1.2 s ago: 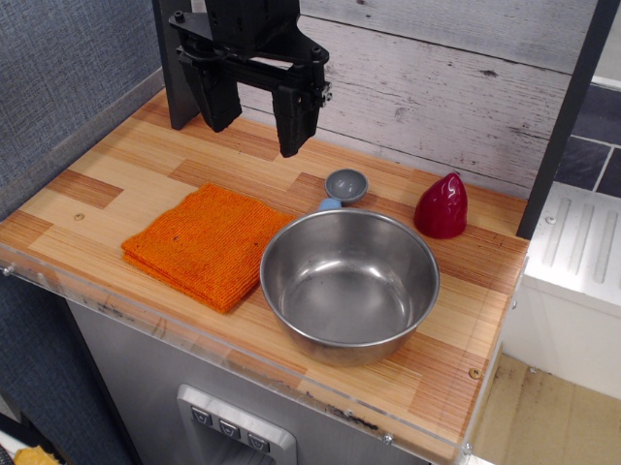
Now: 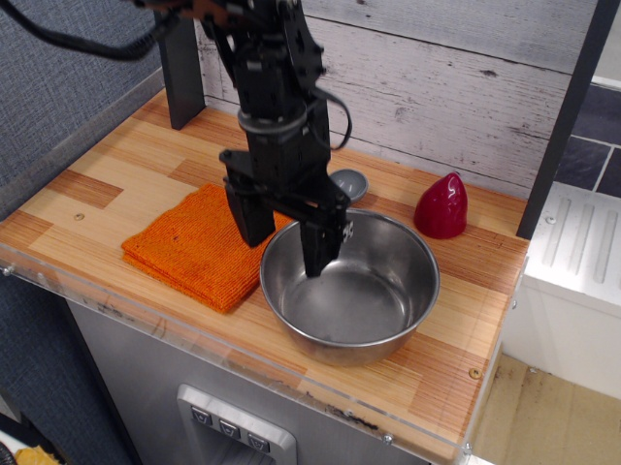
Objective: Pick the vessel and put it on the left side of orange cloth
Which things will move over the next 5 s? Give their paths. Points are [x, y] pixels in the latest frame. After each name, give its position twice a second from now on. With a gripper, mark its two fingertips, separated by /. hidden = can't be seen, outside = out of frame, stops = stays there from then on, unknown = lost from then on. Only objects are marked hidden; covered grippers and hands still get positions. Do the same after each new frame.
stainless steel bowl: [349, 286] [358, 240] [367, 195] [348, 157] [223, 150] [97, 142] [85, 147] [101, 155] [111, 160] stops
black robot gripper: [253, 245]/[312, 276] [264, 205]/[306, 224] [275, 164]/[299, 172] [260, 132]/[269, 130] [142, 131]/[147, 128] [24, 130]/[24, 127] [9, 136]/[18, 133] [20, 144]/[42, 141] [54, 137]/[90, 137] [123, 109]/[176, 113] [191, 81]/[263, 89]

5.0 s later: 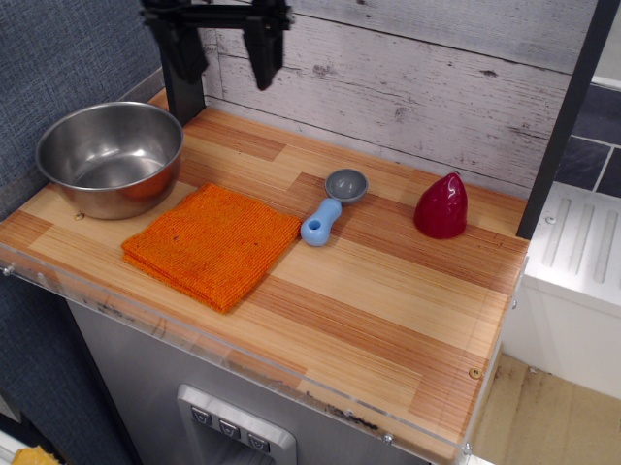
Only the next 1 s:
black robot gripper: [191, 81]/[263, 89] [197, 76]/[267, 93] [202, 78]/[268, 102]

